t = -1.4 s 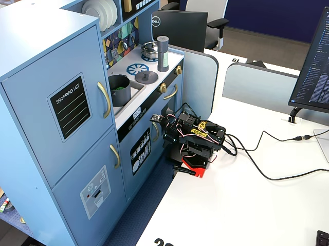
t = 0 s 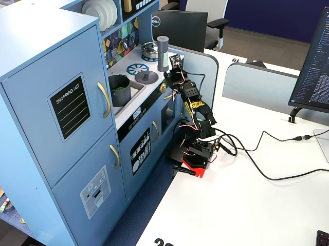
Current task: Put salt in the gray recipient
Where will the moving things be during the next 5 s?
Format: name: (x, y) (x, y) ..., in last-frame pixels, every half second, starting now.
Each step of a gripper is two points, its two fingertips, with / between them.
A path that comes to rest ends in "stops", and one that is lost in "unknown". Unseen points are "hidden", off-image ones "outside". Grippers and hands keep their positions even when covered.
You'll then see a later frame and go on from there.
gray cylindrical salt shaker: (163, 54) (163, 54) (162, 53) (160, 53) (154, 46) (141, 45) (122, 60) (119, 63) (117, 66) (115, 69) (116, 69)
black robot gripper: (164, 73)/(169, 72) (156, 64)/(169, 61) (153, 57)/(167, 55) (152, 53)/(164, 51) (146, 43)/(158, 45) (139, 35)/(142, 48) (119, 51)/(116, 66) (116, 54)/(113, 68) (112, 56)/(110, 71) (110, 59)/(107, 73) (111, 60)/(109, 74)

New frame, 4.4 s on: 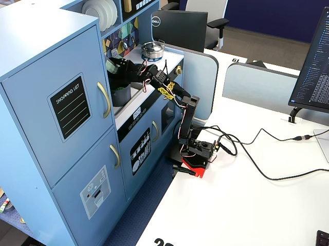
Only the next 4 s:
gray cylindrical salt shaker: (115, 68) (116, 71) (117, 58) (150, 40) (155, 46) (159, 51) (162, 54) stops
black robot gripper: (109, 58)/(107, 72) (112, 62)/(108, 76) (107, 50)/(111, 66) (140, 36)/(154, 40) (146, 42)/(158, 45) (151, 48)/(163, 49) (154, 52)/(166, 52) (153, 58)/(168, 55) (150, 96)/(162, 95)

